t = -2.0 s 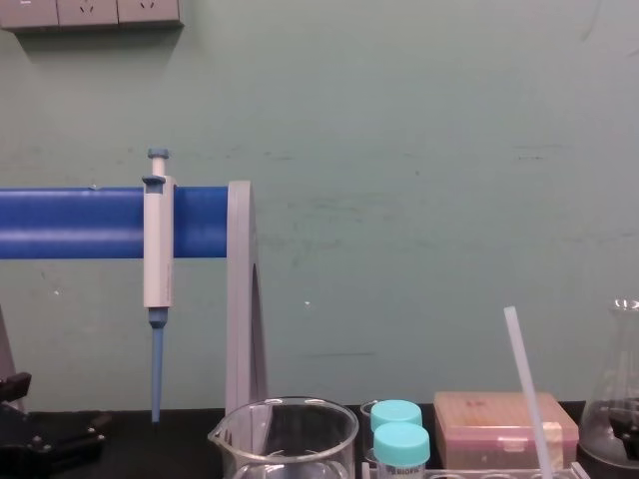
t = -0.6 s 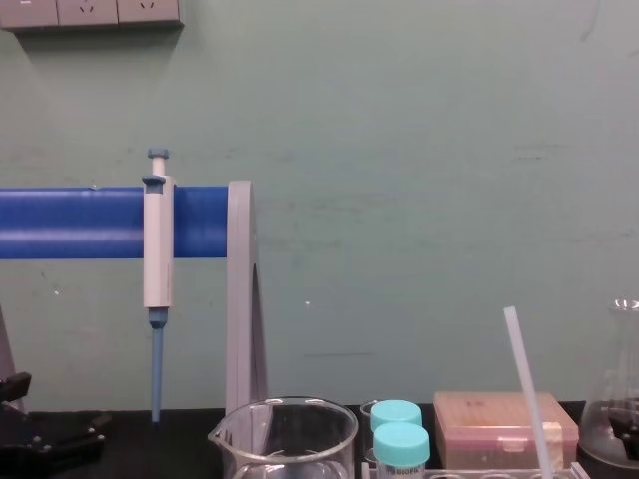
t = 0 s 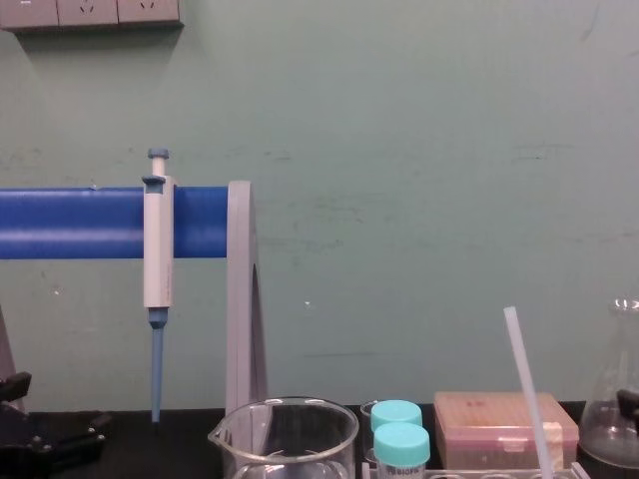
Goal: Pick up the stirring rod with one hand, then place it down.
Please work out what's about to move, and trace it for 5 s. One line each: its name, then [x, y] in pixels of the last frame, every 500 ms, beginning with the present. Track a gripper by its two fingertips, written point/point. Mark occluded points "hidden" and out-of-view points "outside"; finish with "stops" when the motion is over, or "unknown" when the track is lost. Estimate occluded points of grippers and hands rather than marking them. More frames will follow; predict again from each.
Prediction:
white stirring rod: [539, 441] [539, 441] [539, 441] [539, 441] [539, 441] [539, 441] [539, 441] [540, 438] [542, 427] [556, 409] [578, 323]
right gripper: [621, 403]/[637, 377] [608, 403]/[637, 369] [554, 423]/[599, 380] [491, 400]/[541, 360] [464, 403]/[516, 362] [468, 400]/[513, 363] [477, 393]/[507, 368] [491, 384]/[501, 374] [497, 369]/[504, 362] [515, 349]/[523, 342] [539, 253]/[547, 248]

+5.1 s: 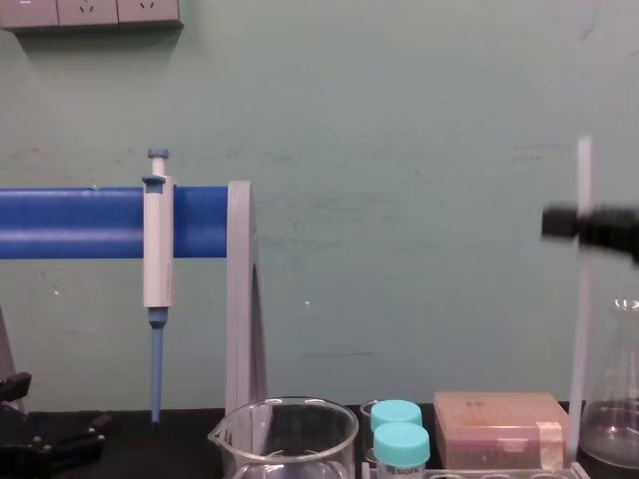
white stirring rod: [583, 296] [600, 219] [601, 233] [599, 242] [595, 248] [591, 253] [588, 258] [584, 284] [577, 323] [572, 351] [569, 378]
right gripper: [545, 224]/[552, 220] [565, 146]/[573, 144] [565, 161]/[573, 158] [562, 169]/[570, 166] [558, 175]/[566, 172] [555, 181]/[563, 178] [553, 186]/[561, 183] [547, 213]/[555, 210] [538, 256]/[546, 251] [534, 287]/[541, 281] [530, 314]/[538, 309]

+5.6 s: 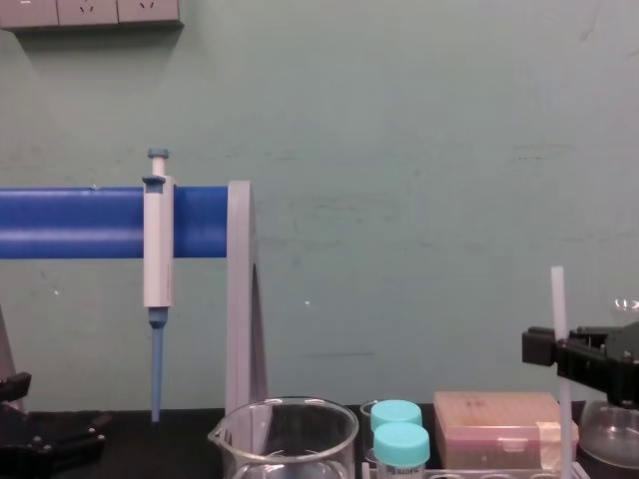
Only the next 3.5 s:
white stirring rod: [565, 409] [563, 434] [559, 440] [547, 443] [522, 447] stops
right gripper: [526, 347]/[533, 341] [521, 376]/[528, 370] [516, 383]/[527, 374] [509, 388]/[529, 369] [497, 395]/[537, 362] [571, 318]/[635, 299] outside outside

